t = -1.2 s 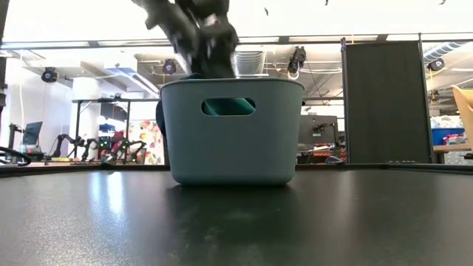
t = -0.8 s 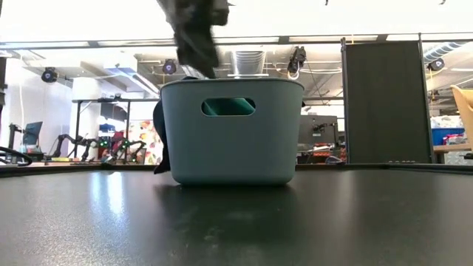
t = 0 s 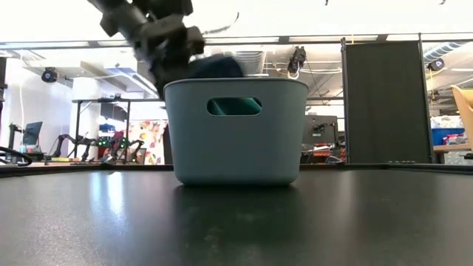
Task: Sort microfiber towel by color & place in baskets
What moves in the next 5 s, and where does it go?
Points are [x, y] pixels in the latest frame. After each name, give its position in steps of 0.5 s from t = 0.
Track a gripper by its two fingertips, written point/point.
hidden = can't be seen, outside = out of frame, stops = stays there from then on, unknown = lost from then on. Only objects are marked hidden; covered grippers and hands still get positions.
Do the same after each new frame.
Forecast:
left gripper: [197, 87]/[202, 83] [241, 114]/[247, 109] [241, 142]/[250, 139] [254, 131]/[265, 124] [268, 120]/[280, 109] [267, 87]/[279, 72] [233, 10]/[234, 7] [173, 39]/[177, 33] [177, 44]/[174, 34] [160, 84]/[160, 76] [143, 62]/[139, 55]
right gripper: outside outside outside outside outside outside outside outside outside [351, 36]/[355, 33] [372, 42]/[375, 38]

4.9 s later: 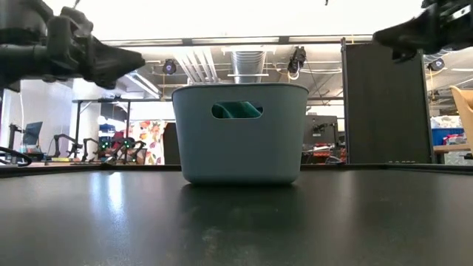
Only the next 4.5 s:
left gripper: [145, 63]/[142, 55] [134, 61]/[129, 52] [123, 64]/[116, 56] [125, 74]/[119, 68] [127, 82]/[121, 76] stops
right gripper: [372, 38]/[375, 34] [372, 58]/[375, 52] [371, 64]/[375, 58] [371, 67]/[375, 61] stops

